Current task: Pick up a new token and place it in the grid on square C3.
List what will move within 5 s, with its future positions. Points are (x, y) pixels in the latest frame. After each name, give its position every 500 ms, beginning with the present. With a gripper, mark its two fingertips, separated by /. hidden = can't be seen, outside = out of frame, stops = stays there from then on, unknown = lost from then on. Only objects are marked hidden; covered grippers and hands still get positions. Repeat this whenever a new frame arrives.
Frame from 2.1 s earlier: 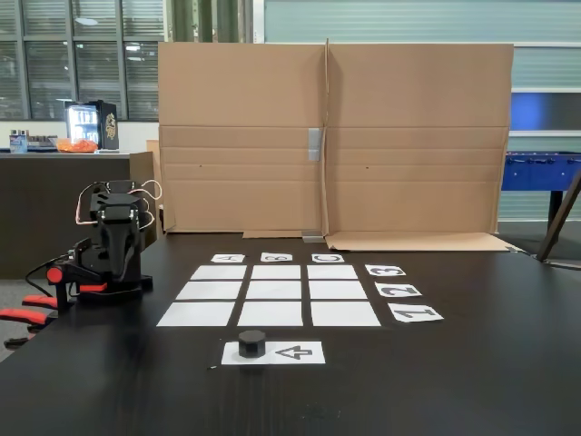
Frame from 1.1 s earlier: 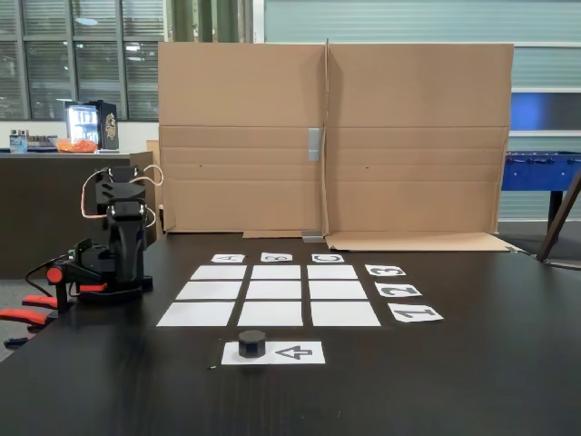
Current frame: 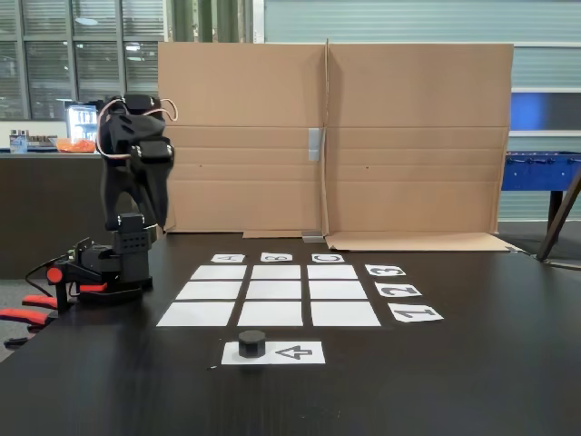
black octagonal token: (251, 343) (251, 343) (251, 343) (251, 343) (251, 343) (251, 343) (251, 343) (251, 343) (249, 340) (247, 337) (245, 309)
gripper: (160, 226)/(160, 226) (180, 248)/(188, 241) (202, 247)/(214, 235) (226, 253)/(243, 237) (237, 286)/(261, 278) (233, 301)/(260, 309) (237, 314)/(265, 327) (241, 329)/(269, 347) (242, 340)/(267, 359) (244, 344)/(253, 351) (244, 319)/(253, 323)

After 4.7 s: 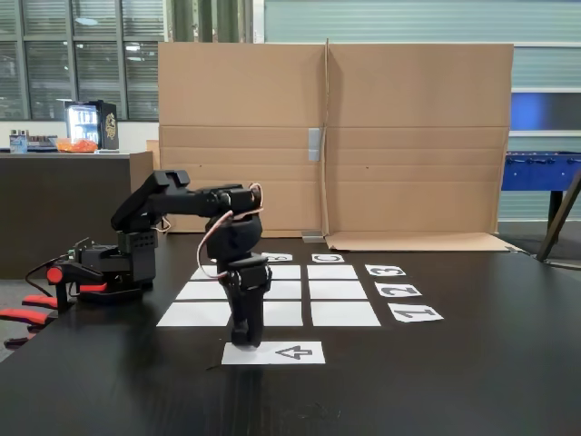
black octagonal token: (246, 335) (245, 292) (260, 248) (276, 224) (288, 219) (304, 231) (318, 239) (326, 247) (330, 247) (330, 248) (333, 264)
gripper: (244, 341)/(253, 347) (244, 303)/(253, 305) (255, 260)/(267, 259) (270, 235)/(283, 233) (282, 229)/(296, 226) (299, 239)/(313, 236) (312, 246)/(326, 243) (323, 257)/(336, 253) (327, 254)/(340, 250) (326, 256)/(339, 251) (325, 256)/(359, 244)

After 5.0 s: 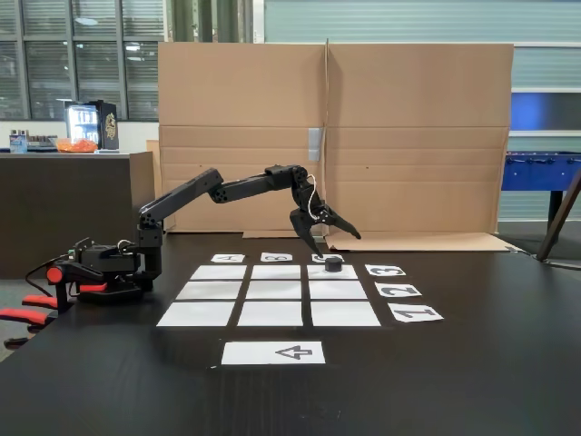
gripper: (325, 256)/(359, 244) (322, 224)/(362, 206) (308, 186)/(345, 157) (266, 159)/(286, 116) (192, 154)/(194, 139) (135, 189)/(135, 188) (115, 233)/(115, 232) (123, 257)/(123, 257) (132, 271)/(132, 271) (133, 274)/(133, 274) (138, 280)/(138, 279)

